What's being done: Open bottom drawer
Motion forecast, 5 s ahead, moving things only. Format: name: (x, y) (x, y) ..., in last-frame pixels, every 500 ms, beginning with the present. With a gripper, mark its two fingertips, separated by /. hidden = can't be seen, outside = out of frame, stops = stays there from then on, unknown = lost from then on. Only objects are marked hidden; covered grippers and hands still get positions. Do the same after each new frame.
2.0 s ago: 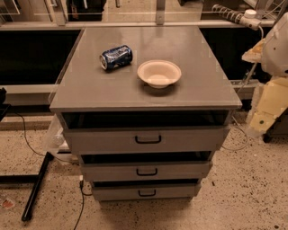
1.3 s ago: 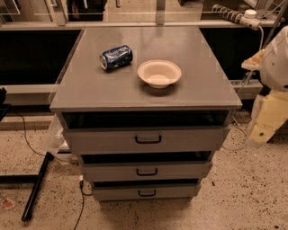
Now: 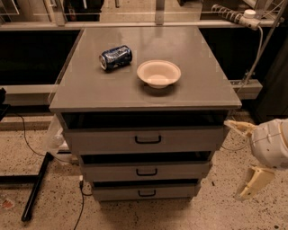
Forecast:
white gripper with tan fingers: (225, 122)/(237, 199) (223, 126)/(234, 201) (214, 137)/(225, 208) (206, 153)/(211, 216) (203, 158)/(205, 217) (200, 162)/(200, 218) (194, 166)/(194, 217) (192, 172)/(193, 219) (191, 176)/(191, 220) (191, 178)/(190, 221) (189, 180)/(187, 220)

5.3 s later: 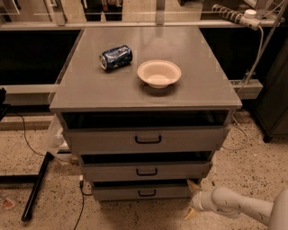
gray drawer with black handle: (146, 191) (146, 191) (146, 191) (146, 191) (146, 191) (146, 191) (146, 193) (146, 198) (146, 202) stops
white gripper with tan fingers: (187, 181)/(185, 219) (186, 180)/(184, 217) (185, 180)/(182, 215) (184, 179)/(180, 212) (184, 180)/(179, 209) (182, 180)/(177, 206) (177, 181)/(176, 202) (185, 195)/(185, 204) (194, 209)/(194, 213) (189, 206)/(189, 210) (187, 199)/(187, 217)

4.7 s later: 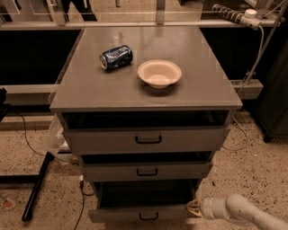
white gripper with tan fingers: (187, 205)/(187, 208) (188, 196)/(188, 221) (191, 186)/(192, 228) (188, 188)/(189, 228) (185, 190)/(185, 225) (183, 194)/(183, 222) (184, 202)/(184, 217) (185, 207)/(185, 221) (186, 208)/(186, 222) (186, 208)/(186, 223) (186, 205)/(186, 226)

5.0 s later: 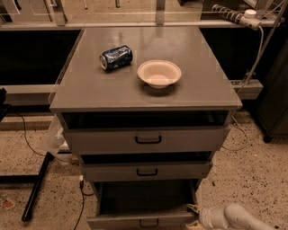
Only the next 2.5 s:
gray drawer with black handle: (147, 206) (147, 209) (148, 212) stops
white gripper with tan fingers: (186, 205)/(186, 226) (188, 210)/(188, 225) (189, 217)/(190, 228) stops

